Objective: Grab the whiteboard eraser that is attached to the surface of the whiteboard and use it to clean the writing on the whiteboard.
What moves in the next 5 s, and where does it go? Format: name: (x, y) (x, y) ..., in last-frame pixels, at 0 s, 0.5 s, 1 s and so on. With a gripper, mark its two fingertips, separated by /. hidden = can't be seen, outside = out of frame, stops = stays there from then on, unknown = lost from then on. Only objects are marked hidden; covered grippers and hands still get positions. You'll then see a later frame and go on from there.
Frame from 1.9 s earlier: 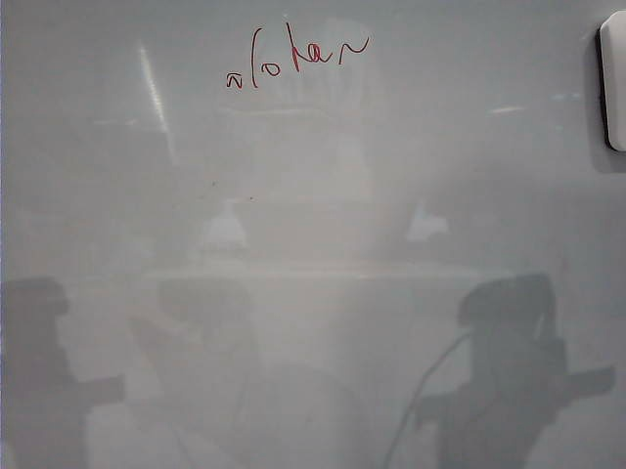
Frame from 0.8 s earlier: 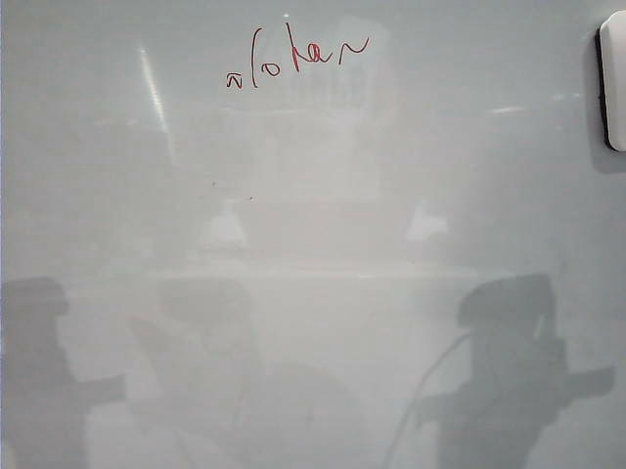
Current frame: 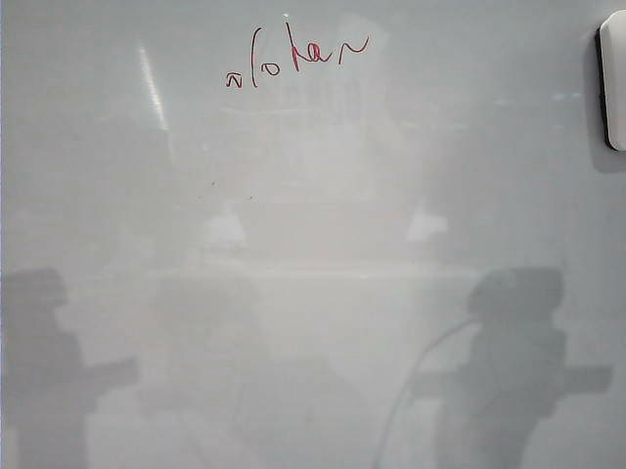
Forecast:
robot's right gripper: outside outside outside outside outside outside outside outside outside (624, 67)/outside outside

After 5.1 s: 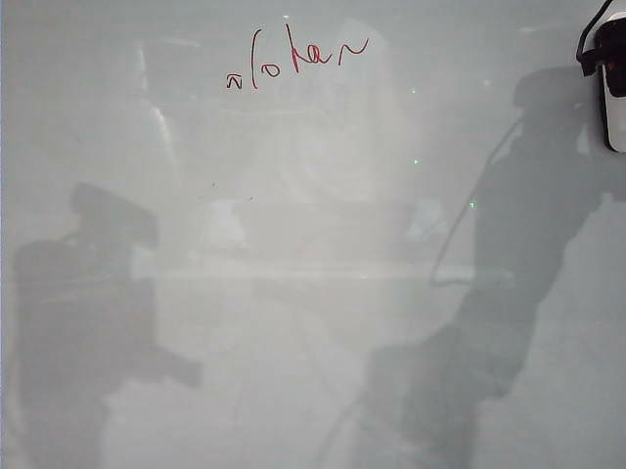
white whiteboard eraser: (616, 81) (616, 84) (615, 86) (614, 86) (614, 87) (614, 88) hidden hidden hidden (384, 6) (369, 22)
robot's right gripper: outside outside outside (624, 78)/outside (618, 90)/outside outside outside outside outside outside (370, 3)/outside

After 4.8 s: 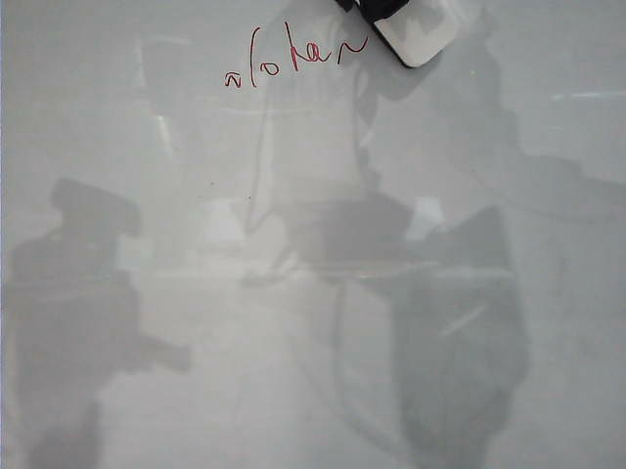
white whiteboard eraser: (397, 12) (332, 35) (265, 71) (268, 70) (338, 12) hidden (624, 29) (619, 60) (615, 58) (614, 52) (611, 61)
robot's right gripper: (377, 3)/outside (340, 47)/(379, 11) (235, 80)/(275, 48) (233, 131)/(270, 96) outside outside outside outside (614, 47)/outside (624, 31)/outside (617, 44)/outside

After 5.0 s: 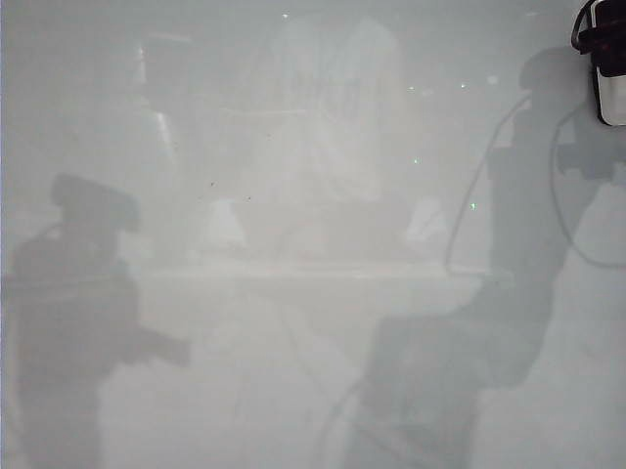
robot's right gripper: (616, 44)/outside outside outside outside outside outside outside outside outside outside outside

